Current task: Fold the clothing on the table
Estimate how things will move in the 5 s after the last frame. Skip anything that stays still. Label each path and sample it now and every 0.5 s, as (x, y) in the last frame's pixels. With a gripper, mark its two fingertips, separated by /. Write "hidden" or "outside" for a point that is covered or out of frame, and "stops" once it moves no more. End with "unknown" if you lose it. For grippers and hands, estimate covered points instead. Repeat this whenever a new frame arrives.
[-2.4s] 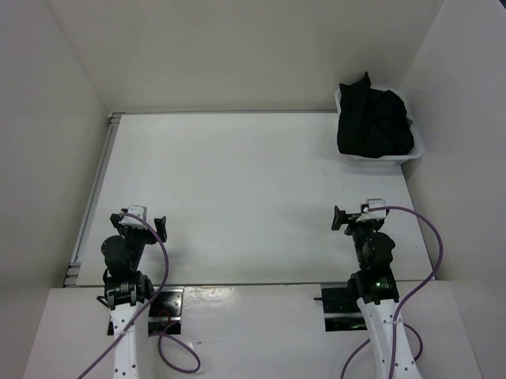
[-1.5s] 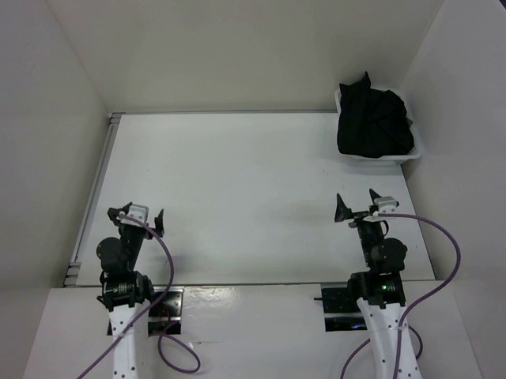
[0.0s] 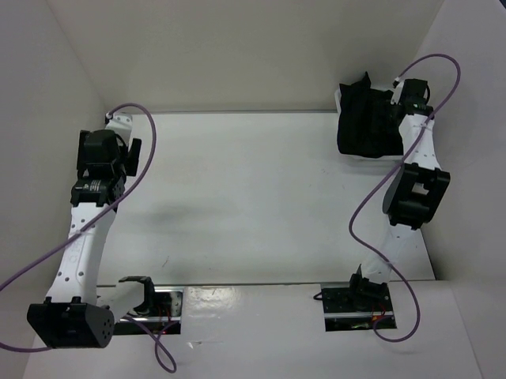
black pleated skirt: (373, 121) (373, 121) (374, 119) (375, 96) (274, 169) (231, 200) (231, 200) (233, 198) (238, 188) (230, 171) (229, 171)
robot's left gripper: (90, 154)/(124, 158) (59, 100)/(100, 104) (62, 132)/(101, 134) (84, 155)/(120, 158) (119, 178)/(148, 187) (148, 191)/(173, 198) (180, 201)/(188, 204) (187, 206)/(198, 210) (202, 194)/(205, 195) (178, 160)/(187, 160) (147, 179)/(171, 179)
robot's right gripper: (375, 130)/(401, 132) (345, 117)/(367, 116) (354, 115)/(354, 115) (359, 73)/(359, 73) (253, 145)/(273, 129) (273, 180)/(291, 164) (273, 186)/(291, 170) (279, 183)/(298, 169) stops

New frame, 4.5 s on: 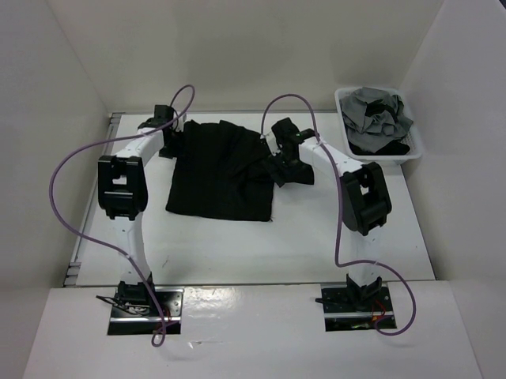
robot's left gripper: (173, 157)/(188, 158) (148, 187)/(172, 188) (157, 209)/(172, 209) (167, 210)/(178, 208) (173, 209)/(173, 209) (170, 204)/(170, 204) (164, 197)/(164, 197) stops
robot's right gripper: (280, 185)/(298, 171) (279, 183)/(298, 168) (278, 184)/(297, 170) (280, 183)/(299, 168) (281, 186)/(299, 172) (284, 209)/(303, 198) (281, 191)/(301, 186) (280, 189)/(300, 186) (273, 197)/(290, 195) (253, 212)/(267, 209) (250, 220)/(261, 218)

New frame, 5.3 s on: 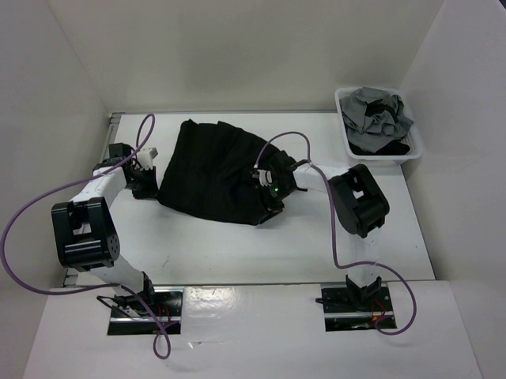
black pleated skirt: (223, 172) (232, 169) (241, 165) (246, 164) (245, 165) (245, 165) (245, 165) (245, 165) (243, 161) (238, 144) (243, 161)
robot's left gripper: (161, 198)/(161, 198) (161, 198)/(161, 198) (171, 198)/(171, 198) (197, 202)/(197, 202) (196, 202)/(196, 202) (195, 203)/(195, 203) (195, 207)/(195, 207) (193, 206)/(193, 206) (192, 206)/(192, 206) (188, 163)/(188, 163) (177, 118)/(177, 118)
robot's right gripper: (253, 223)/(260, 222) (256, 223)/(256, 223) (267, 215)/(267, 215) (296, 196)/(314, 190) (303, 194)/(323, 190) (293, 203)/(309, 202) (289, 201)/(303, 201) (282, 202)/(291, 202) (284, 204)/(284, 204) (286, 154)/(286, 154) (297, 114)/(297, 114)

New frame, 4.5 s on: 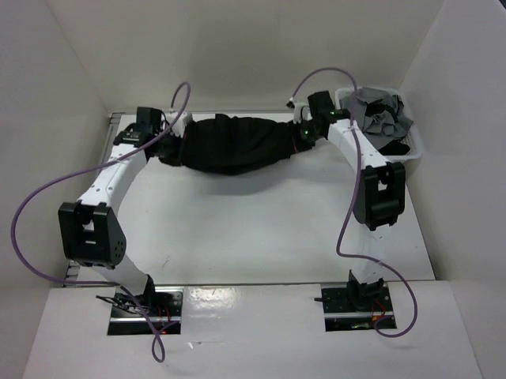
black pleated skirt: (238, 144) (243, 161) (248, 178) (247, 186) (242, 187) (237, 188) (231, 198) (228, 211) (227, 212) (227, 212) (226, 207)
robot's left gripper: (188, 163)/(188, 163) (177, 118)/(177, 118) (163, 139)/(163, 139) (176, 147)/(176, 147) (185, 107)/(185, 107) (184, 170)/(184, 170) (182, 201)/(182, 201) (177, 186)/(191, 199) (182, 194)/(197, 200) (179, 198)/(198, 200) (179, 191)/(199, 191)
robot's right gripper: (286, 154)/(286, 154) (297, 114)/(297, 114) (319, 135)/(319, 135) (319, 141)/(319, 141) (309, 102)/(309, 102) (297, 151)/(297, 151) (280, 216)/(282, 213) (273, 225)/(280, 208) (256, 212)/(270, 200) (241, 208)/(257, 197) (240, 203)/(258, 193)

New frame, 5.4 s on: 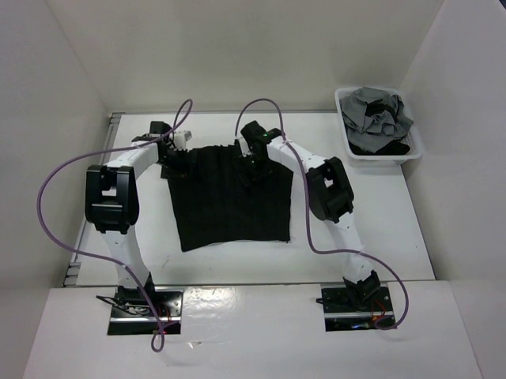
black pleated skirt: (230, 195) (230, 194) (230, 194) (230, 194) (230, 194) (229, 191) (229, 186) (229, 175) (238, 167) stops
robot's left gripper: (181, 180)/(200, 180) (149, 145)/(172, 145) (154, 179)/(172, 173) (165, 186)/(184, 184) (125, 182)/(148, 175) (121, 187)/(146, 181) (119, 187)/(144, 181) (118, 187)/(143, 181) (121, 189)/(146, 184) (148, 168)/(169, 165) (180, 166)/(198, 163)
robot's right gripper: (246, 190)/(265, 180) (257, 165)/(276, 154) (284, 183)/(302, 176) (262, 192)/(281, 180) (229, 196)/(249, 186) (225, 200)/(246, 193) (223, 188)/(245, 183) (225, 171)/(247, 170) (234, 162)/(256, 162) (240, 152)/(264, 148) (299, 176)/(321, 168)

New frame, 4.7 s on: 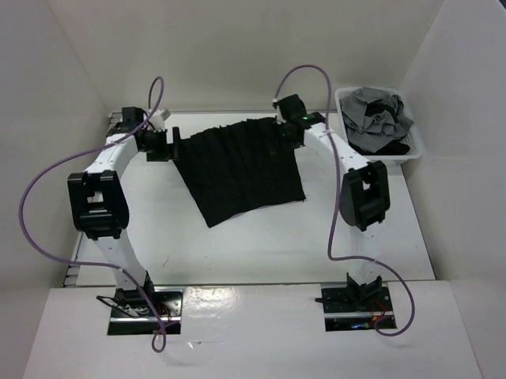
robot's left gripper: (169, 160)/(188, 158) (182, 167)/(200, 164) (184, 167)/(201, 164) (183, 156)/(201, 153) (177, 150)/(197, 148) (185, 143)/(205, 143) (154, 101)/(180, 99) (175, 182)/(197, 178) (184, 179)/(205, 172) (191, 194)/(211, 186) (198, 195)/(213, 188)
robot's right gripper: (273, 153)/(295, 147) (300, 172)/(322, 164) (300, 171)/(322, 163) (299, 171)/(321, 162) (299, 171)/(321, 162) (300, 170)/(322, 162) (299, 171)/(321, 162) (296, 174)/(318, 166) stops

